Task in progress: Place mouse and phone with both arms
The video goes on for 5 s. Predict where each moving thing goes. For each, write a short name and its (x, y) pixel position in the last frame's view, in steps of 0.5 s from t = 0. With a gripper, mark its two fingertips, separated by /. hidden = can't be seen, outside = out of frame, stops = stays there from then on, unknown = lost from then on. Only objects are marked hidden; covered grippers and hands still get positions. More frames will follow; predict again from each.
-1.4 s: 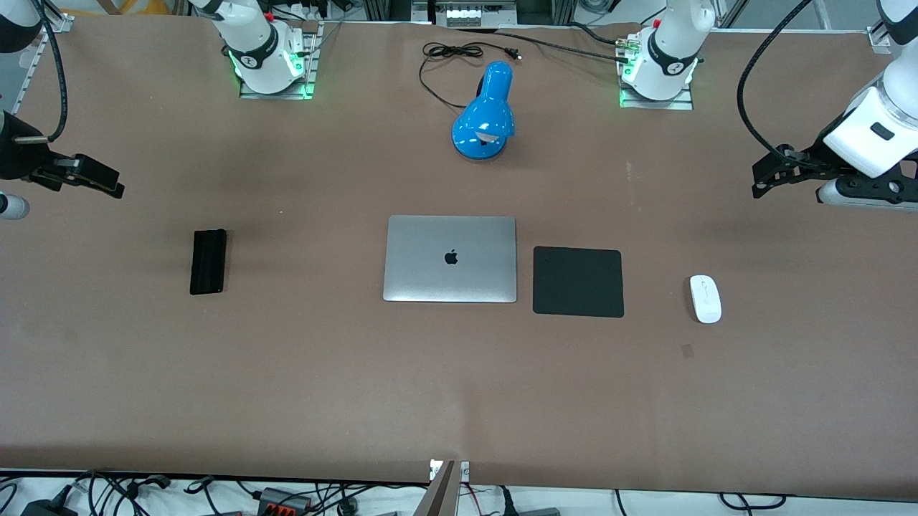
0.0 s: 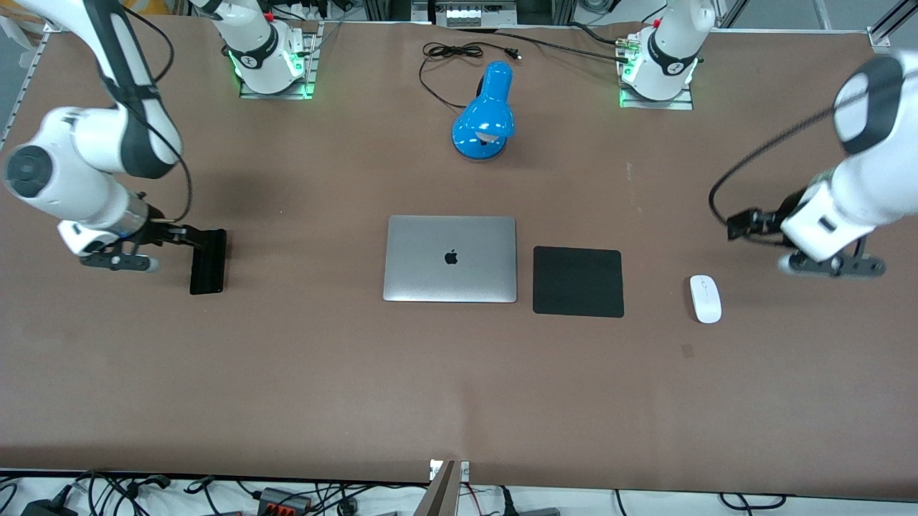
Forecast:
black phone: (208, 261) (208, 261) (208, 261) (208, 261) (209, 263) (233, 267) (280, 266) (330, 260) (338, 259) (347, 258) (347, 258)
white computer mouse: (704, 298) (704, 298) (704, 298) (704, 298) (707, 297) (723, 293) (687, 282) (620, 272) (600, 276) (581, 279) (579, 280)
robot's left gripper: (730, 236)/(781, 239) (703, 305)/(745, 305) (686, 306)/(723, 305) (686, 300)/(721, 300) (691, 302)/(715, 302) (705, 299)/(730, 300) (690, 284)/(720, 286) (587, 276)/(615, 276) (569, 278)/(594, 277) (565, 280)/(591, 279) (578, 284)/(618, 281)
robot's right gripper: (163, 243)/(202, 246) (179, 253)/(216, 251) (185, 257)/(221, 255) (190, 256)/(225, 254) (193, 258)/(222, 255) (196, 266)/(227, 263) (271, 258)/(302, 257) (327, 252)/(357, 252) (332, 251)/(363, 251) (266, 261)/(306, 265) (97, 247)/(146, 252)

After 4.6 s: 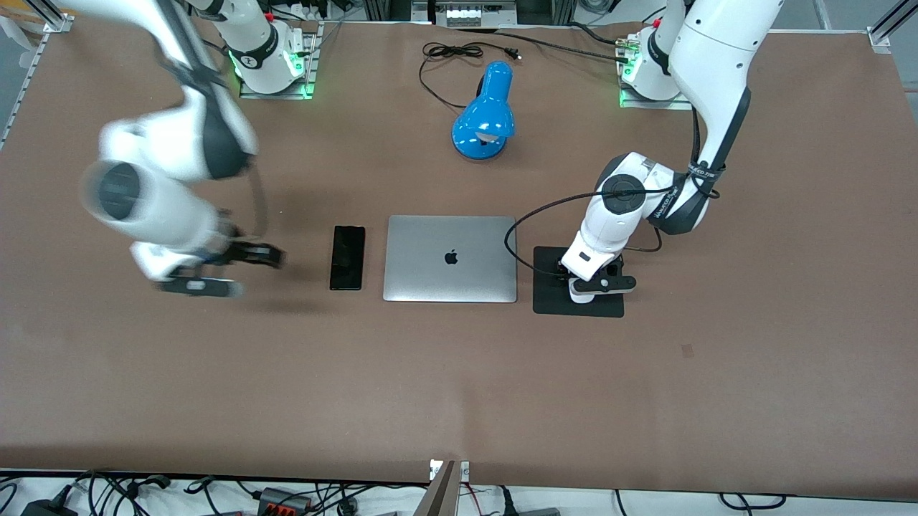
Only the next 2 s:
robot's left gripper: (564, 281)/(593, 279) (590, 281)/(633, 277) (683, 268)/(735, 267) (750, 224)/(807, 226) (755, 205)/(813, 206)
robot's right gripper: (233, 260)/(275, 264) (70, 238)/(120, 245) (35, 188)/(90, 196) (40, 192)/(97, 196) (42, 192)/(99, 196)

